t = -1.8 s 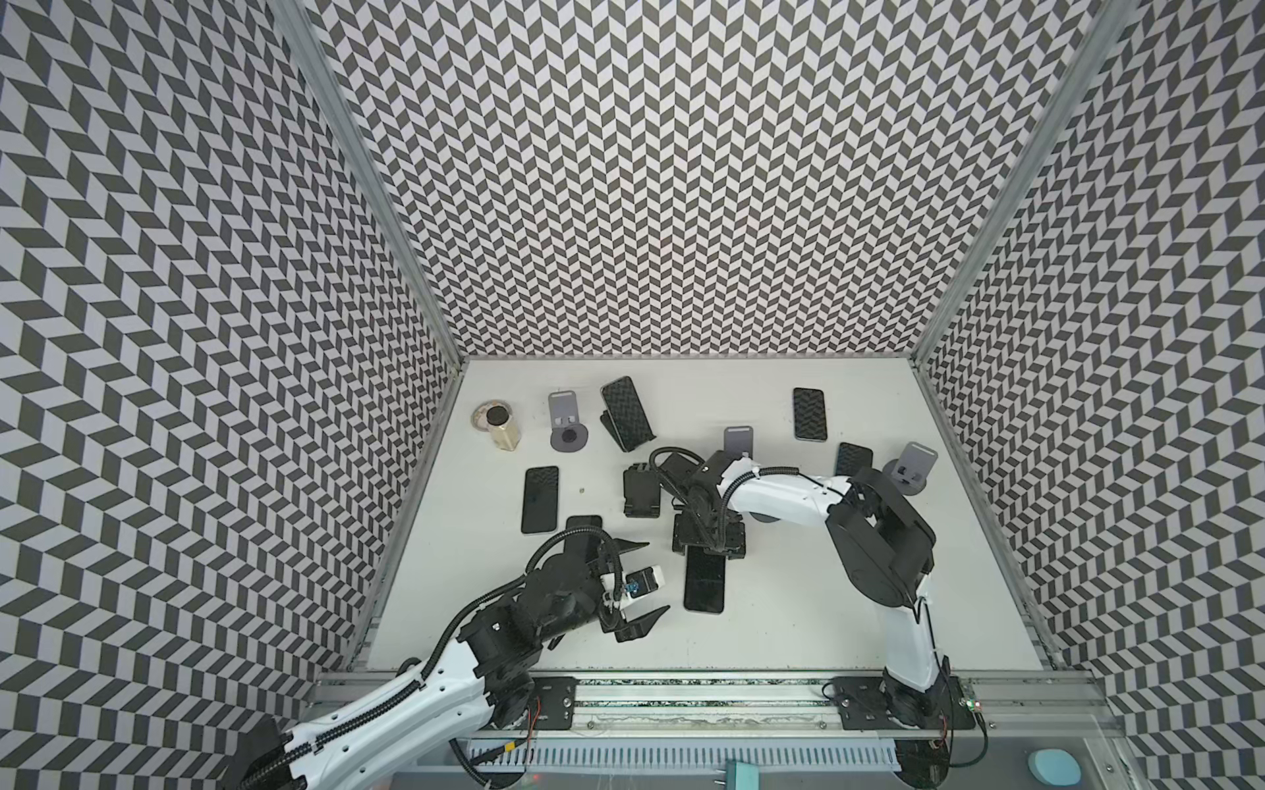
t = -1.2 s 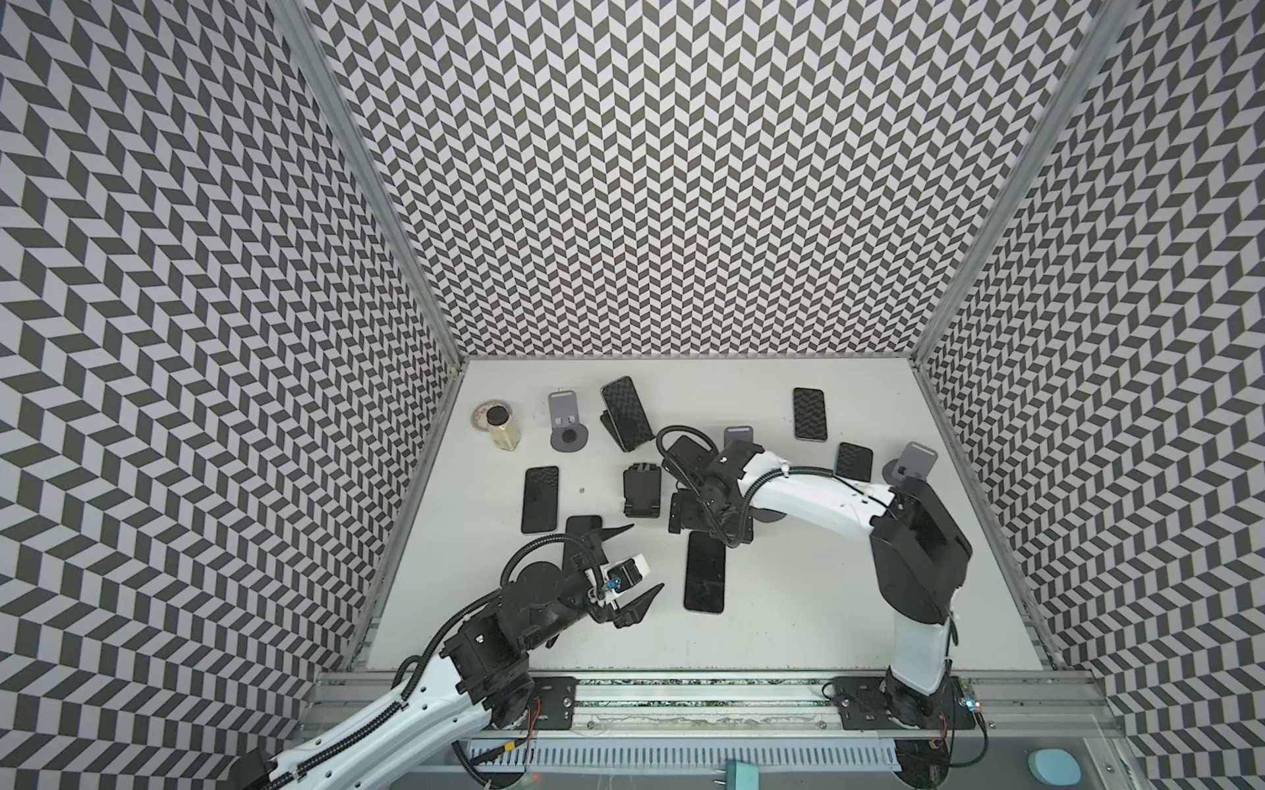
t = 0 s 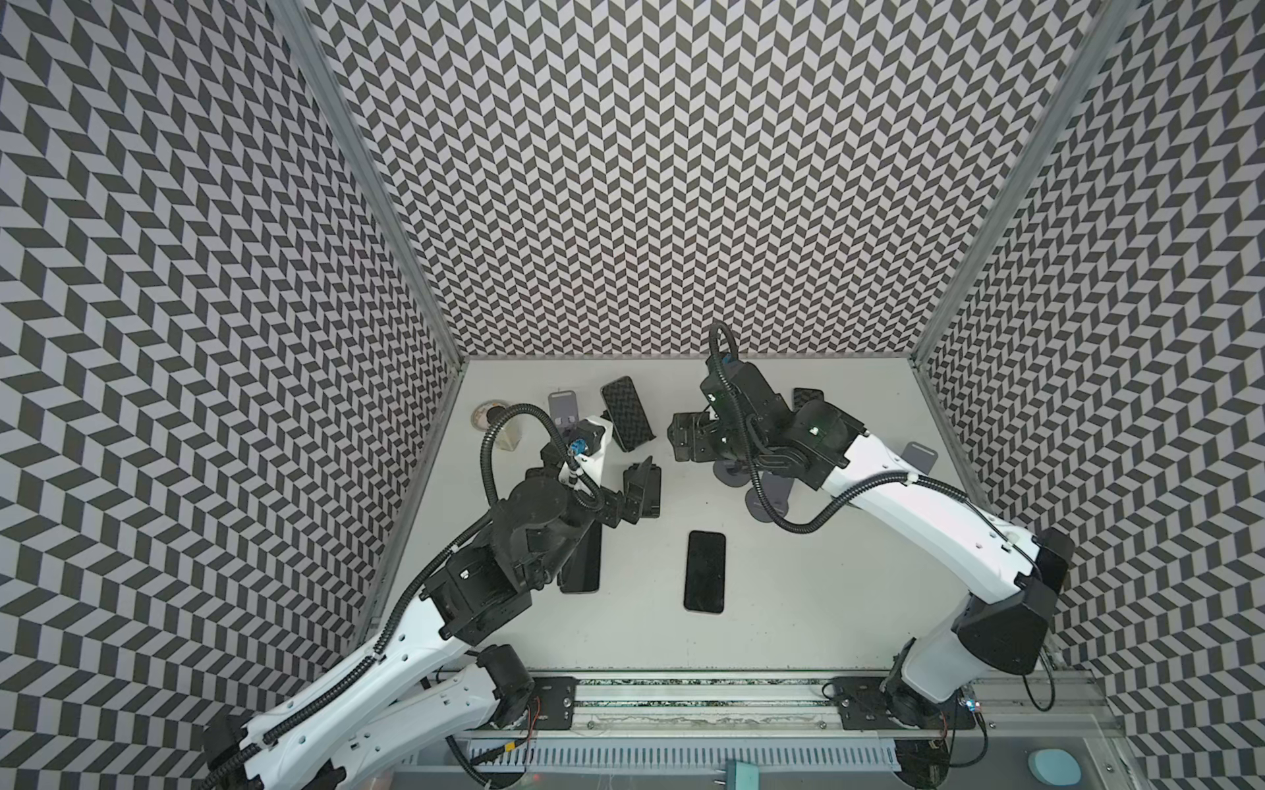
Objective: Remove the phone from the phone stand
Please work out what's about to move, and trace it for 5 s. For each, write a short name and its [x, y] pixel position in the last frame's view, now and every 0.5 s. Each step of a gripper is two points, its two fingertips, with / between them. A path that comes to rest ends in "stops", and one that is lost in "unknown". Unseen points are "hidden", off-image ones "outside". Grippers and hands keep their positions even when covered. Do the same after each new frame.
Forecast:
left gripper: [591, 433]/[650, 458] [609, 397]/[668, 403] [625, 375]/[678, 379] [623, 385]/[674, 389] [618, 391]/[670, 393] [617, 395]/[668, 397] [617, 397]/[668, 399] [616, 397]/[667, 399] [610, 398]/[662, 398] stops
right gripper: [670, 434]/[715, 452] [690, 415]/[710, 427] [698, 427]/[708, 433] [686, 425]/[694, 431] [680, 433]/[687, 438] [676, 437]/[683, 441] [676, 441]/[682, 445] stops

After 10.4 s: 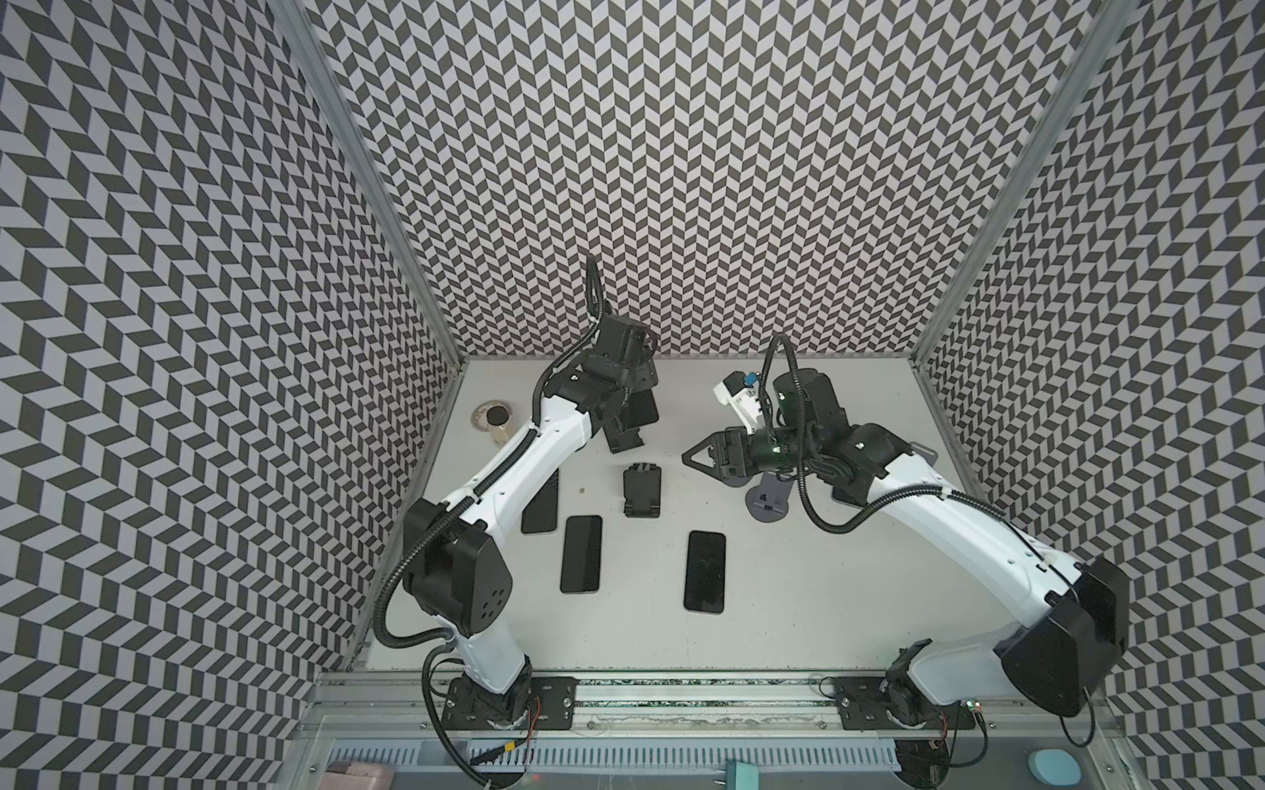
black smartphone: [638, 395] [631, 426] [621, 467] [630, 509] [631, 544] [630, 567] [630, 586] [635, 592] [638, 594] [641, 588] [642, 584]
left gripper: [617, 389]/[654, 383] [608, 417]/[649, 411] [597, 455]/[642, 449] [606, 496]/[651, 491] [607, 532]/[653, 531] [607, 554]/[652, 554] [608, 572]/[653, 572] [613, 576]/[659, 579] [616, 578]/[662, 582] [619, 572]/[664, 575] [621, 567]/[666, 569]
right gripper: [682, 456]/[688, 460] [681, 468]/[686, 471] [675, 487]/[681, 491] [676, 509]/[682, 515] [684, 521]/[690, 527] [684, 542]/[690, 548] [682, 564]/[688, 570] [685, 568]/[691, 574] [684, 572]/[692, 579] stops

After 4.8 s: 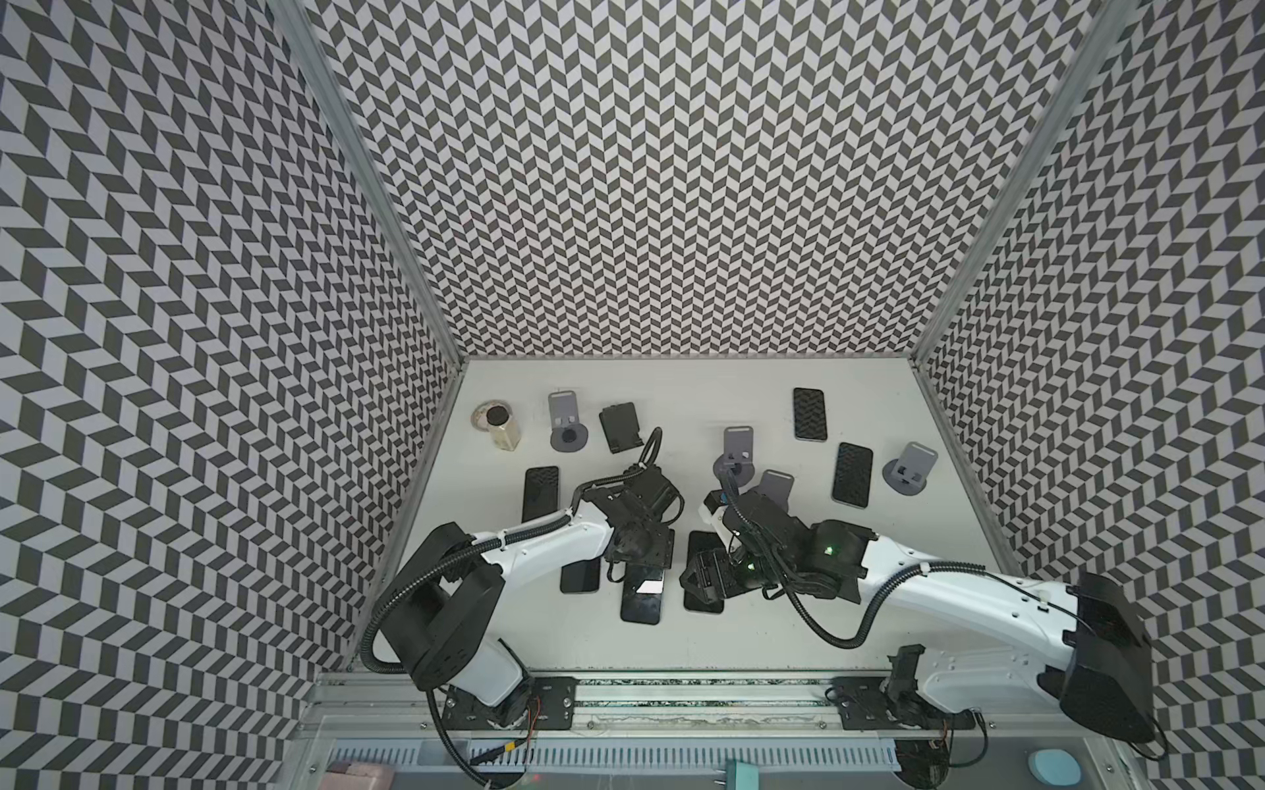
left gripper: [621, 567]/[666, 569] [621, 567]/[666, 569] [621, 567]/[666, 567] [618, 568]/[663, 568] [617, 570]/[662, 572] [615, 571]/[663, 573] [612, 571]/[666, 573] [607, 571]/[668, 573] [607, 571]/[668, 573] [609, 554]/[672, 554] [585, 480]/[643, 477]
right gripper: [680, 577]/[692, 589] [678, 575]/[693, 589] [682, 575]/[698, 591] [682, 574]/[704, 594] [683, 573]/[707, 594] [685, 573]/[709, 594] [687, 572]/[711, 594] [690, 571]/[714, 594] [690, 571]/[714, 594] [682, 551]/[708, 576] [704, 476]/[721, 502]

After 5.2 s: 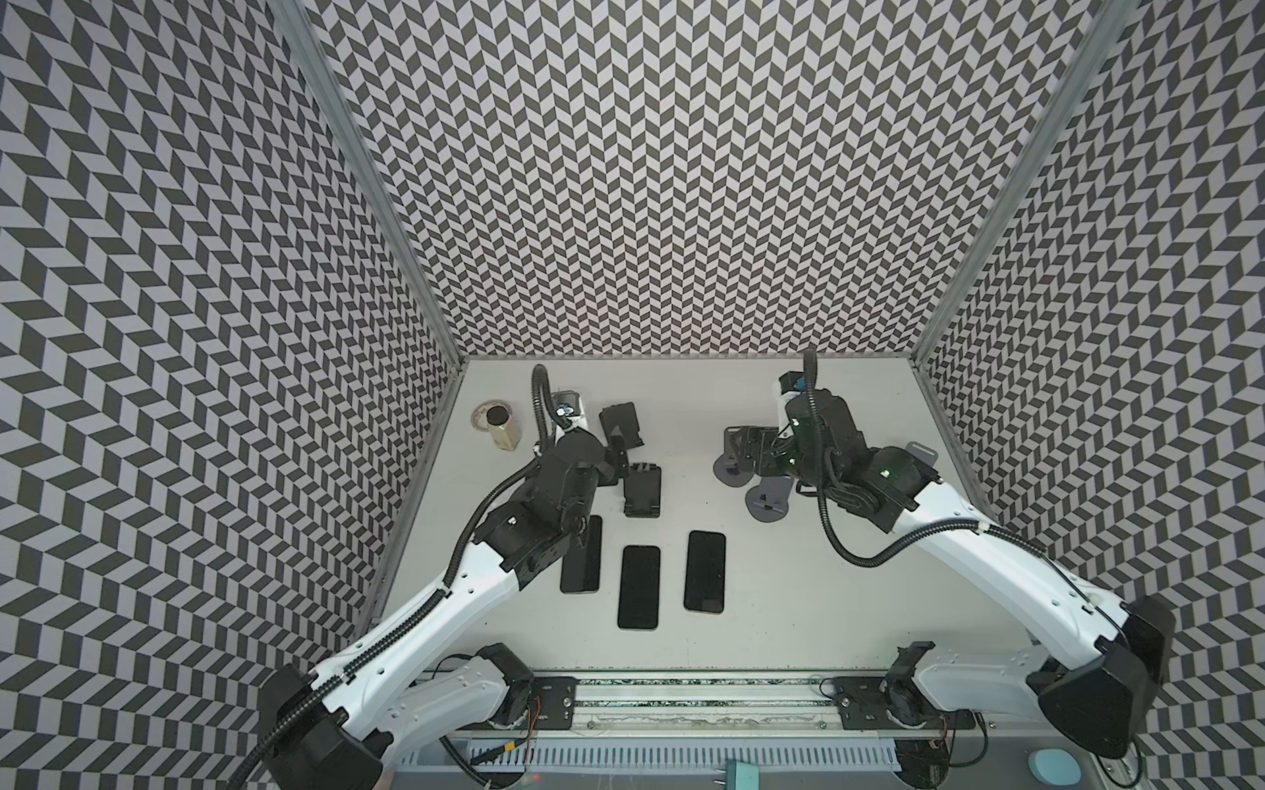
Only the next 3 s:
left gripper: [567, 438]/[623, 434] [507, 461]/[557, 457] [485, 474]/[534, 474] [494, 465]/[540, 462] [508, 456]/[552, 453] [506, 451]/[550, 448] [502, 448]/[546, 444]
right gripper: [723, 434]/[733, 462] [790, 459]/[816, 478] [831, 471]/[868, 487] [823, 454]/[867, 465] [827, 444]/[871, 454] stops

